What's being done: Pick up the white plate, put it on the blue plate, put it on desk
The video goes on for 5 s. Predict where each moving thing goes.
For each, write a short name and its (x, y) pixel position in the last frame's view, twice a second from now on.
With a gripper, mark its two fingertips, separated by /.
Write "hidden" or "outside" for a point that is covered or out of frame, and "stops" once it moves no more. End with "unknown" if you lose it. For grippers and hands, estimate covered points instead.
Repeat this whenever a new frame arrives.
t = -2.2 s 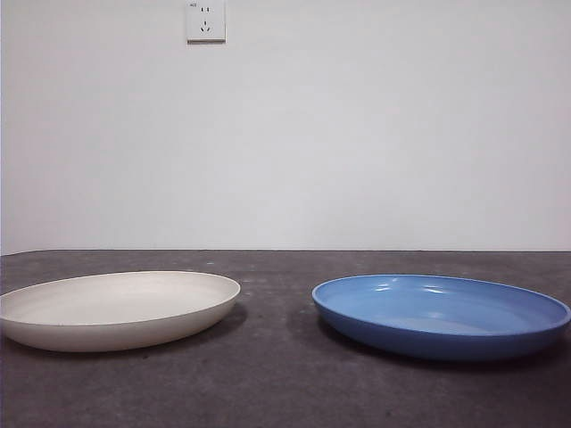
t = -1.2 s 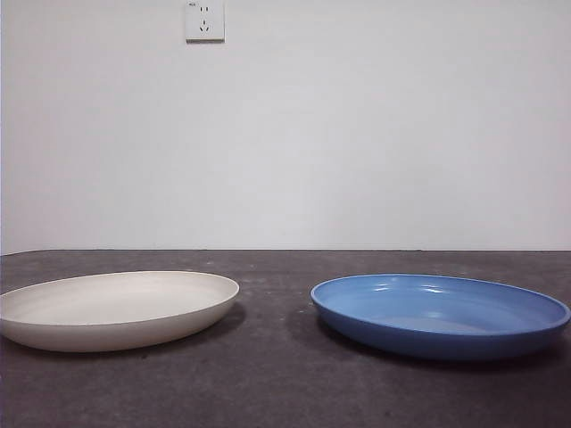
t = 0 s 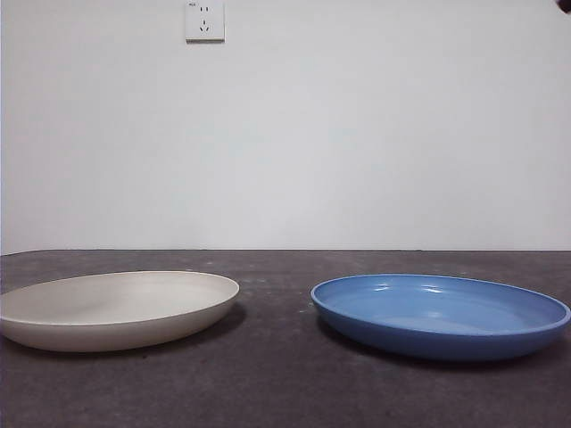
white plate: (118, 310) (118, 310) (118, 310) (118, 310) (118, 310) (118, 310) (118, 310) (118, 310) (124, 308) (134, 300) (176, 257)
left gripper: outside outside outside (56, 29)/(0, 48) (66, 36)/(0, 65) (82, 103)/(0, 135) (84, 211)/(0, 243) (89, 256)/(0, 288) (71, 279)/(10, 297) (48, 294)/(24, 296) (86, 256)/(65, 258)
right gripper: (560, 7)/(569, 27) outside outside (554, 22)/(569, 42) (547, 19)/(569, 40) (541, 16)/(569, 37) (540, 16)/(569, 37) (542, 17)/(569, 38) (542, 17)/(569, 38) (550, 21)/(569, 43) (567, 29)/(569, 51)

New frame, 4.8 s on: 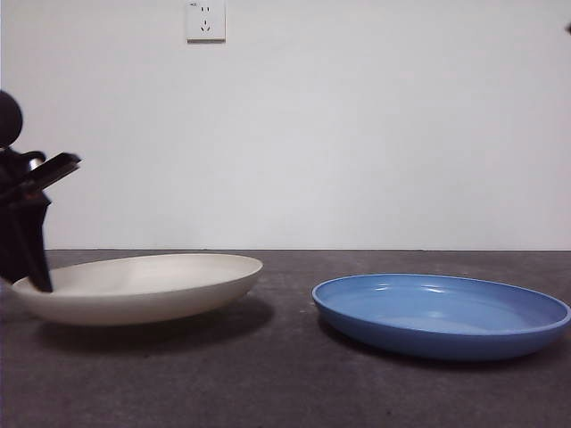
white plate: (137, 289) (242, 203) (364, 179) (443, 239) (441, 274) (437, 277) (439, 280) (437, 298) stops
left gripper: (50, 291)/(26, 292) (148, 197)/(133, 201) (261, 176)/(247, 183) (331, 229)/(317, 232) (330, 257)/(316, 259) (327, 260)/(313, 259) (330, 261)/(315, 260) (345, 258)/(310, 267) (371, 211)/(302, 243) (364, 133)/(287, 178) outside

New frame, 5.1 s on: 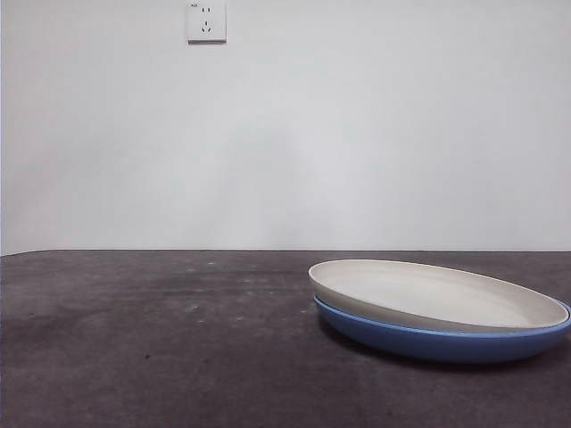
white plate: (436, 302) (436, 302) (436, 302) (436, 302) (436, 302) (436, 302) (436, 302) (436, 302) (433, 300) (400, 287) (331, 262)
blue plate: (442, 318) (442, 318) (442, 318) (442, 318) (442, 318) (442, 318) (442, 318) (442, 318) (439, 316) (407, 301) (339, 277)
right gripper: outside outside outside (499, 138)/(569, 181) (467, 222)/(555, 265) (462, 264)/(539, 299) (478, 275)/(538, 301) (501, 289)/(541, 302) (515, 306)/(541, 302) (491, 288)/(515, 285) (427, 262)/(451, 258)

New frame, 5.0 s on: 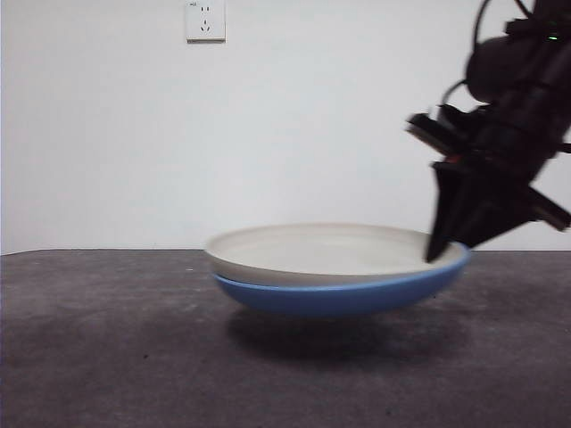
white plate: (334, 261) (260, 288) (264, 305) stops
blue plate: (342, 276) (267, 303) (270, 320) stops
right gripper: (429, 260)/(454, 257) (365, 289)/(386, 289) (362, 309)/(390, 314) (356, 269)/(419, 301) (422, 151)/(513, 184) (479, 55)/(569, 94) outside outside outside outside outside

